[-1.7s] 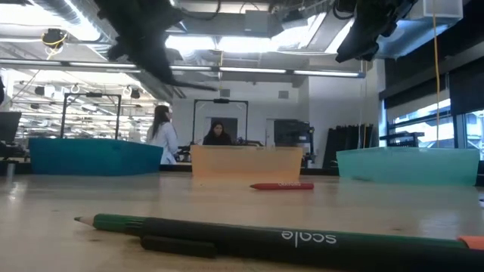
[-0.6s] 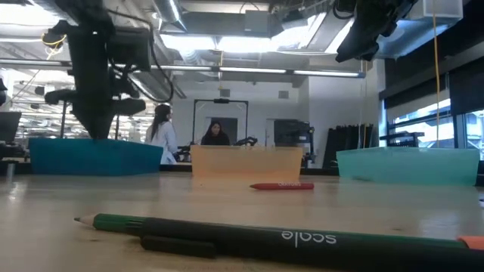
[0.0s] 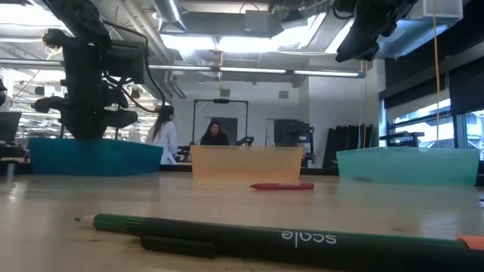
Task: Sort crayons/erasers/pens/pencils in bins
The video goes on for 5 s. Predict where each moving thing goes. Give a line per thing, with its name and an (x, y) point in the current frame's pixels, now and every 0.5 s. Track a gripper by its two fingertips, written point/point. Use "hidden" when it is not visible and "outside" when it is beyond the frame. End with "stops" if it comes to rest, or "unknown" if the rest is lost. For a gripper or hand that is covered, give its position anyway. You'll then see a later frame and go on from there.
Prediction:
red crayon: (282, 186) (282, 186) (282, 186) (282, 186) (282, 186) (282, 186) (283, 178) (301, 137) (318, 97) (363, 114) (399, 144)
robot's left gripper: (89, 148)/(95, 150) (103, 135)/(109, 136) (158, 78)/(161, 78) (167, 59)/(169, 57) (167, 58)/(169, 56) (167, 58)/(169, 56) (167, 58)/(169, 56) (167, 58)/(169, 56) (171, 55)/(173, 52) (174, 51)/(176, 49) (174, 50)/(177, 48)
robot's right gripper: (340, 54)/(338, 61) (339, 53)/(338, 61) (323, 67)/(317, 73) (302, 129)/(295, 131) (302, 172)/(293, 173) (303, 197)/(295, 195) (300, 197)/(299, 197) (296, 151)/(295, 151) (326, 99)/(326, 100) (377, 110)/(379, 110) (393, 146)/(396, 146)

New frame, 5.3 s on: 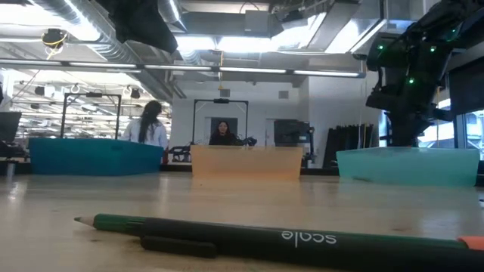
green pencil with orange eraser cap: (286, 233) (286, 233) (286, 233) (286, 233) (286, 233) (286, 233) (286, 233) (286, 233) (285, 232) (279, 221) (272, 211)
robot's left gripper: (175, 50)/(177, 47) (175, 50)/(177, 47) (175, 50)/(177, 47) (174, 50)/(177, 47) (172, 49)/(173, 45) (165, 39)/(165, 34) (169, 11)/(167, 3) outside outside outside outside
robot's right gripper: (395, 149)/(397, 149) (396, 156)/(399, 156) (388, 158)/(391, 158) (382, 155)/(390, 157) (358, 111)/(356, 116) (371, 37)/(359, 50) (423, 8)/(395, 33) (447, 5)/(411, 30) (449, 11)/(404, 40) outside/(427, 114) outside/(432, 190)

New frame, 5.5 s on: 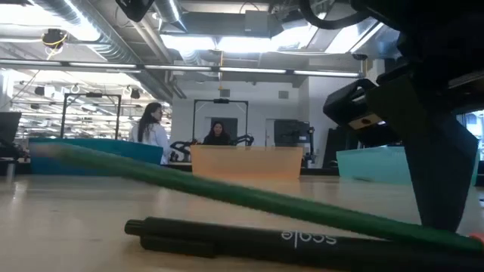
green pencil with orange eraser cap: (266, 201) (244, 215) (219, 213) (203, 212) (197, 190) (195, 155) (194, 120) (214, 94) (232, 115) hidden hidden
robot's left gripper: outside outside outside outside outside outside outside outside (172, 26)/(174, 24) (172, 48)/(176, 47) (173, 51)/(177, 51)
robot's right gripper: outside/(437, 229) (482, 243)/(417, 229) (439, 237)/(392, 224) (407, 230)/(391, 225) (395, 227)/(385, 224) (335, 193)/(330, 192) (277, 139)/(275, 140) (258, 90)/(258, 90) (268, 123)/(268, 123) (274, 148)/(274, 148) (274, 158)/(274, 157)

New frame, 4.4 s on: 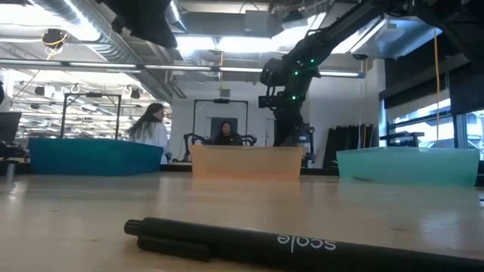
robot's left gripper: (173, 46)/(177, 45) (172, 51)/(176, 51) (173, 51)/(177, 51) (172, 53)/(176, 53) (178, 52)/(181, 51) (174, 33)/(175, 30) (168, 22)/(167, 18) (163, 14)/(160, 9) outside stops
robot's right gripper: (275, 146)/(275, 146) (275, 158)/(274, 158) (276, 159)/(275, 157) (274, 117)/(274, 119) (299, 77)/(300, 83) (364, 43)/(367, 54) (459, 63)/(465, 74) outside outside outside outside

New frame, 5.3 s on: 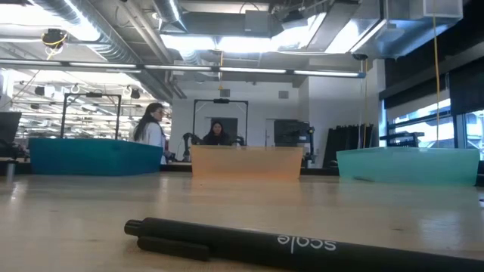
dark pencil with orange eraser cap: hidden hidden (482, 202) (480, 203) (445, 177) (374, 136) (290, 95) (266, 104) (257, 126) (251, 139) (250, 138)
robot's left gripper: outside outside outside outside outside outside (175, 7)/(175, 3) (183, 32)/(185, 30) (184, 40)/(187, 39) stops
robot's right gripper: outside outside outside outside outside (439, 141)/(440, 144) (309, 104)/(309, 104) (283, 118)/(283, 118) (278, 148)/(278, 148) (274, 154)/(274, 153) (273, 153)/(273, 152)

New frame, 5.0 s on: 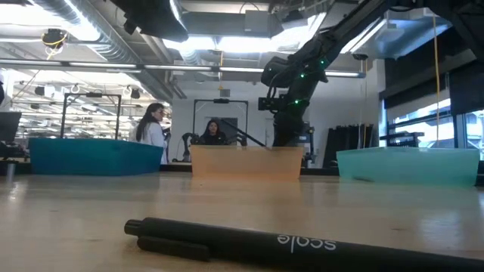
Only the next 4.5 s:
dark pencil with orange eraser cap: (250, 138) hidden (242, 175) stops
robot's left gripper: (183, 41)/(187, 39) (183, 41)/(187, 39) (183, 41)/(187, 39) (185, 37)/(187, 34) (174, 11)/(173, 5) outside stops
robot's right gripper: (273, 153)/(273, 152) (273, 153)/(273, 152) (272, 151)/(273, 149) (314, 101)/(311, 103) (403, 92)/(399, 99) outside outside outside outside outside

